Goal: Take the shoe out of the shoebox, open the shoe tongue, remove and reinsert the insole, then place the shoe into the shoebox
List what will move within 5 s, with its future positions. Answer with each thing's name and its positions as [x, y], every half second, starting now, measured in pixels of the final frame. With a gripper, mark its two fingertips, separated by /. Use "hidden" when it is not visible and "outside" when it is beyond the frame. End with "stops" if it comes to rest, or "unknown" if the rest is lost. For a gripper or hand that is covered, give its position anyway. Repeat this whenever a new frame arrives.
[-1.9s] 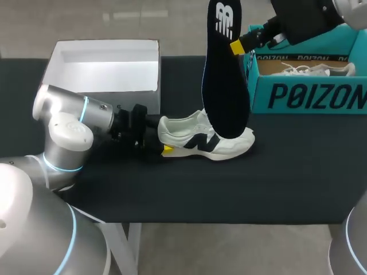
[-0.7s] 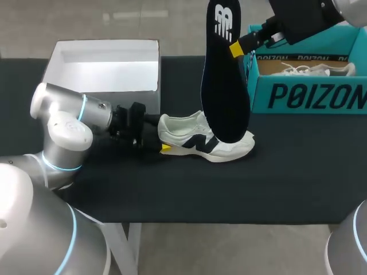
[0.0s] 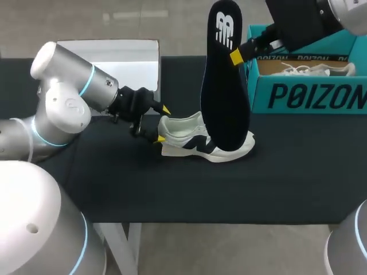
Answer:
white sneaker with black logo: [205, 139] [205, 139] [205, 139] [205, 139] [205, 139] [205, 139] [205, 139] [205, 139] [205, 138] [205, 137] [206, 131]
black and blue insole: [225, 79] [224, 83] [222, 85] [223, 85] [223, 84] [221, 84] stops
left gripper: [165, 139]/[170, 114] [165, 139]/[169, 114] [167, 136]/[167, 111] [168, 135]/[169, 109] [167, 130]/[170, 106] [172, 133]/[175, 108] [185, 136]/[186, 112] [194, 135]/[194, 118] [195, 130]/[195, 120] [194, 124]/[196, 120] [196, 113]/[198, 110]
right gripper: [232, 59]/[234, 62] [232, 63]/[234, 66] stops

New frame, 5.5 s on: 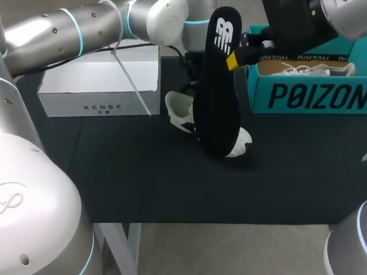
left gripper: [197, 101]/[200, 99] [198, 95]/[201, 93] [202, 92]/[206, 92] [209, 95]/[213, 95] [211, 99]/[217, 99] [206, 101]/[218, 101] [201, 99]/[221, 99] [195, 97]/[224, 97] [193, 98]/[225, 98] [188, 81]/[220, 73] [185, 65]/[214, 47]

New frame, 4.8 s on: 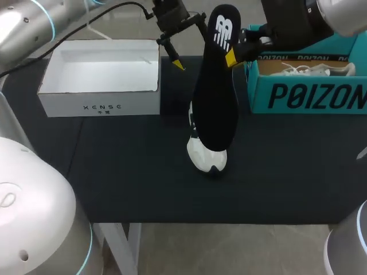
black and blue insole: [218, 81] [214, 79] [216, 76] [218, 69] [219, 59] [222, 50] [227, 49] [232, 49] [238, 47] [245, 39] [243, 34]
left gripper: [185, 70]/[217, 58] [183, 62]/[211, 40] [182, 60]/[209, 36] [182, 55]/[204, 27] [178, 47]/[192, 13] [175, 47]/[182, 9] [177, 51]/[182, 13] [180, 55]/[182, 17] [183, 59]/[183, 21] [189, 60]/[188, 24] [199, 60]/[198, 26]
right gripper: [227, 61]/[229, 65] [223, 60]/[225, 63] [224, 57]/[226, 61] [226, 51]/[229, 54] [230, 42]/[232, 45] [236, 34]/[238, 38] [241, 33]/[244, 37] [247, 33]/[249, 36] [253, 30]/[255, 34] [259, 21]/[261, 25] [254, 17]/[256, 21]

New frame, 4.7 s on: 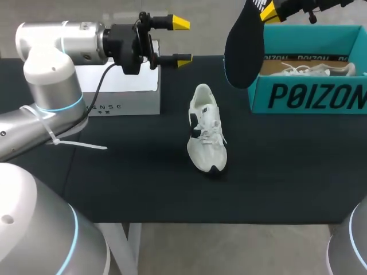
black and blue insole: [248, 36] [239, 33] [228, 38] [229, 41] [230, 42] [228, 43] [225, 46] [220, 41] [221, 45] [221, 46] [222, 43]
left gripper: [192, 61]/[190, 26] [204, 59]/[203, 26] [213, 65]/[216, 32] [218, 63]/[221, 39] [224, 56]/[226, 47] [223, 52]/[224, 48] [221, 53]/[221, 49] [215, 48]/[216, 44] [217, 53]/[218, 50] [217, 53]/[218, 50] [218, 49]/[218, 46]
right gripper: [261, 18]/[263, 21] [249, 16]/[251, 20] [235, 21]/[238, 25] [235, 21]/[238, 25] [235, 21]/[237, 25] [240, 17]/[249, 27] [245, 14]/[265, 34] [249, 11]/[276, 30] [251, 11]/[278, 30] stops

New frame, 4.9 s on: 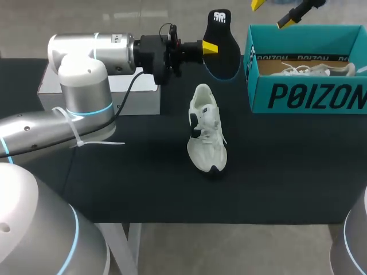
black and blue insole: [221, 46] [223, 31] [225, 27] [224, 25] [223, 22] [222, 19] [215, 14] [215, 13] [216, 14] [217, 18] [220, 22]
left gripper: [217, 53]/[218, 50] [219, 33]/[220, 30] [220, 29]/[219, 22] [220, 19]/[220, 20] [219, 8]/[219, 12] [218, 1]/[218, 4] outside outside [213, 5]/[213, 10] [212, 7]/[212, 12] [216, 8]/[216, 13]
right gripper: [253, 10]/[279, 29] [253, 10]/[279, 29] [253, 10]/[279, 29] [253, 10]/[279, 29] [253, 10]/[279, 29] [253, 10]/[279, 29] [253, 10]/[279, 29] [253, 9]/[280, 27] [254, 8]/[282, 26] [256, 8]/[284, 26] [257, 7]/[286, 21]

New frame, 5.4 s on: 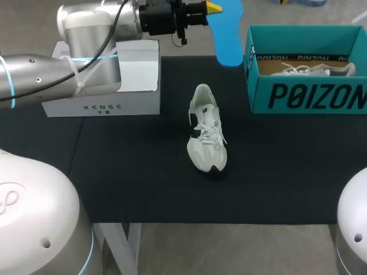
black and blue insole: [226, 23] [235, 22] [236, 24] [235, 26] [232, 26] [225, 26] [223, 26] stops
left gripper: [222, 9]/[222, 14] [232, 10]/[232, 14] [232, 11]/[232, 16] [231, 13]/[231, 17] [228, 13]/[228, 17] [221, 12]/[221, 17] [218, 12]/[218, 16] [217, 11]/[217, 16] [217, 9]/[217, 13] [217, 6]/[217, 10] [217, 3]/[217, 7]
right gripper: [257, 0]/[282, 4] outside outside outside outside [267, 0]/[284, 10] [267, 0]/[281, 12] [267, 0]/[276, 16] [266, 0]/[273, 21] [266, 0]/[269, 26] [265, 0]/[266, 32]

